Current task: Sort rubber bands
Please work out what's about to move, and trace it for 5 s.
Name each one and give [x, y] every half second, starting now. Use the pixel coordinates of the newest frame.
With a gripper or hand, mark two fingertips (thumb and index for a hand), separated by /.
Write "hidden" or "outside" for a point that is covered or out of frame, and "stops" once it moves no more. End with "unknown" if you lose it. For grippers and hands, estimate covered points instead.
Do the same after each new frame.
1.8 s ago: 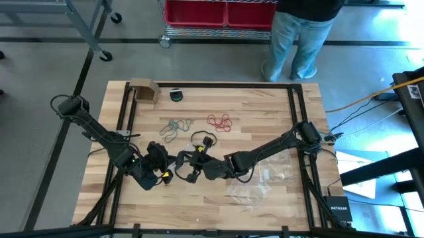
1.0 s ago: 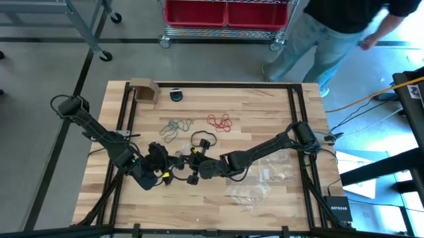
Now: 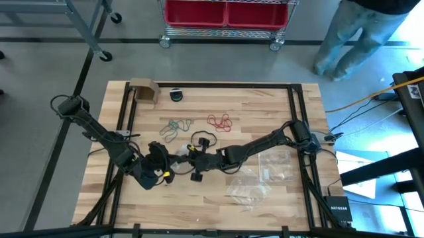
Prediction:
robot's left gripper: [180, 157]/[180, 157] [180, 154]/[180, 154] [180, 155]/[180, 155] [180, 156]/[180, 156] [180, 156]/[180, 156] [179, 157]/[179, 157] [178, 162]/[178, 162] [176, 156]/[176, 156] [174, 154]/[174, 154] [170, 157]/[170, 157] [170, 157]/[170, 157]
robot's right gripper: [187, 159]/[187, 158] [185, 158]/[186, 157] [181, 163]/[184, 155] [182, 162]/[184, 153] [182, 157]/[184, 148] [184, 157]/[186, 148] [203, 159]/[204, 151] [198, 165]/[197, 156] [203, 151]/[202, 143] [200, 142]/[202, 134] [198, 143]/[199, 131]

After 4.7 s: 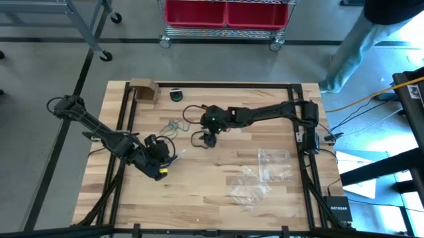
black rubber band: [203, 139] [203, 140] [202, 140] [201, 149] [201, 154] [201, 154] stops
hand on the right: outside outside [348, 9]/[347, 16] outside outside outside outside outside outside [396, 26]/[395, 32] outside
robot's right gripper: [199, 140]/[202, 130] [200, 142]/[201, 129] [202, 146]/[203, 133] [203, 156]/[202, 144] [203, 160]/[201, 147] [203, 161]/[201, 149] [202, 160]/[202, 149] [203, 161]/[203, 150] [203, 156]/[203, 144] stops

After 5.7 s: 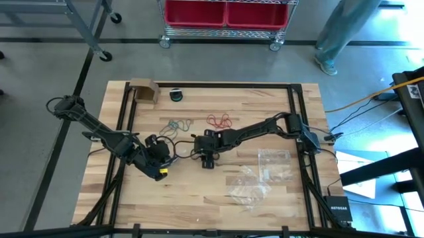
black rubber band: [205, 154] [203, 154] [201, 150] [190, 145] [180, 152] [180, 159] [181, 162] [181, 161] [182, 155] [185, 150] [190, 151]
clear plastic bag: [172, 156] [172, 156] [171, 158] [174, 157] [177, 157] [177, 156] [178, 155] [180, 151] [181, 144] stops
robot's left gripper: [171, 158]/[171, 158] [171, 158]/[171, 158] [172, 156]/[172, 156] [177, 153]/[177, 153] [181, 154]/[181, 154] [182, 158]/[182, 158] [182, 158]/[182, 158] [182, 154]/[182, 154] [182, 155]/[182, 155] [186, 153]/[186, 153] [185, 150]/[185, 150]
robot's right gripper: [202, 156]/[203, 148] [203, 153]/[203, 153] [204, 152]/[204, 151] [192, 145]/[192, 145] [182, 149]/[182, 149] [176, 158]/[176, 158] [178, 160]/[178, 160] [182, 154]/[182, 154] [183, 148]/[183, 148] [185, 144]/[185, 143] [182, 148]/[185, 144]

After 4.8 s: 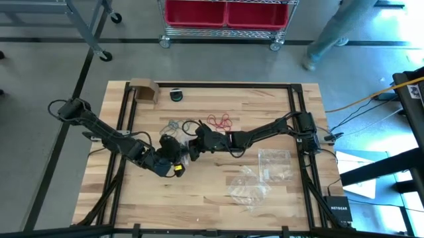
black rubber band: [187, 150] [194, 152] [201, 153] [205, 154] [205, 154] [204, 152] [202, 151] [201, 149] [200, 151] [194, 157] [206, 157]
clear plastic bag: [181, 141] [181, 143] [180, 144] [180, 145] [180, 145] [180, 145] [178, 146] [177, 147] [178, 153] [184, 160] [186, 158]
teal cloth: hidden hidden hidden hidden [328, 16] [299, 20] [305, 20] [316, 20] hidden [317, 12] [309, 12]
hand on the left: outside outside outside [353, 11]/[345, 11] [309, 2]/[305, 3] [293, 7]/[288, 9] outside outside outside outside outside
hand on the right: outside outside outside outside [333, 11]/[328, 16] [314, 15]/[311, 21] [322, 20]/[318, 27] [333, 25]/[327, 33] [337, 1]/[335, 4] [323, 14]/[319, 20] [327, 3]/[324, 6]
robot's left gripper: [189, 151]/[189, 151] [182, 149]/[182, 149] [181, 148]/[181, 148] [180, 149]/[180, 149] [180, 150]/[180, 150] [180, 151]/[180, 151] [180, 151]/[180, 151] [180, 154]/[180, 154] [182, 158]/[182, 158] [186, 157]/[186, 157] [187, 155]/[187, 155]
robot's right gripper: [183, 145]/[185, 143] [183, 152]/[186, 145] [185, 162]/[186, 155] [201, 165]/[201, 155] [204, 167]/[205, 151] [205, 154]/[208, 140] [205, 156]/[206, 144] [204, 153]/[205, 153] [199, 157]/[199, 157] [183, 153]/[183, 153] [177, 153]/[177, 153]

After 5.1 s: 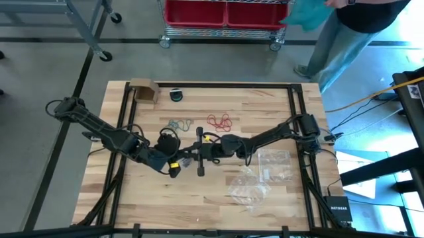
black rubber band: [209, 156] hidden hidden hidden hidden hidden hidden [213, 165] [219, 165] [219, 163] [218, 161]
clear plastic bag: [186, 157] [186, 153] [185, 148] [185, 144] [183, 142] [182, 141] [182, 140] [182, 141] stops
hand on the right: [328, 1]/[325, 4] outside outside outside [311, 2]/[311, 7] outside outside outside outside outside outside
robot's left gripper: [187, 154]/[187, 154] [185, 151]/[185, 151] [181, 147]/[181, 147] [181, 143]/[181, 143] [184, 148]/[184, 148] [189, 151]/[189, 151] [185, 149]/[185, 149] stops
robot's right gripper: [177, 152]/[177, 152] [178, 153]/[178, 152] [182, 150]/[182, 150] [185, 152]/[185, 152] [186, 147]/[186, 147] [185, 146]/[186, 145] [184, 148]/[187, 144] [185, 151]/[188, 145] [203, 163]/[204, 155] [210, 172]/[212, 159] [216, 170]/[219, 157]

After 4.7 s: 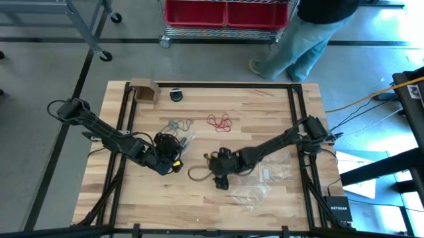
black rubber band: [219, 162] [218, 161] [217, 156] [214, 152] [206, 154] [196, 155] [188, 152] [179, 150] [176, 149] stops
clear plastic bag: [183, 143] [183, 143] [183, 143] [183, 143] [184, 147] [183, 149] [181, 148] [178, 147] [176, 141] [175, 138] [177, 138]
teal cloth: hidden hidden [276, 4] [280, 12] [279, 12] [276, 8] [275, 9] [273, 10] hidden hidden hidden
hand on the right: outside [286, 1]/[284, 4] [279, 5]/[276, 7] [279, 4]/[276, 7] [285, 5]/[283, 11] [285, 7]/[282, 13] [280, 5]/[277, 11] [275, 3]/[271, 8] [264, 1]/[261, 5] [243, 2]/[241, 5] [212, 7]/[210, 12]
robot's right gripper: [213, 178]/[215, 163] [217, 172]/[219, 160] [220, 162]/[222, 150] [219, 162]/[220, 156] [215, 159]/[216, 159] [188, 157]/[188, 157] [175, 149]/[175, 149] [173, 152]/[173, 152] [175, 147]/[175, 147] [179, 140]/[179, 140] [181, 138]/[181, 138]

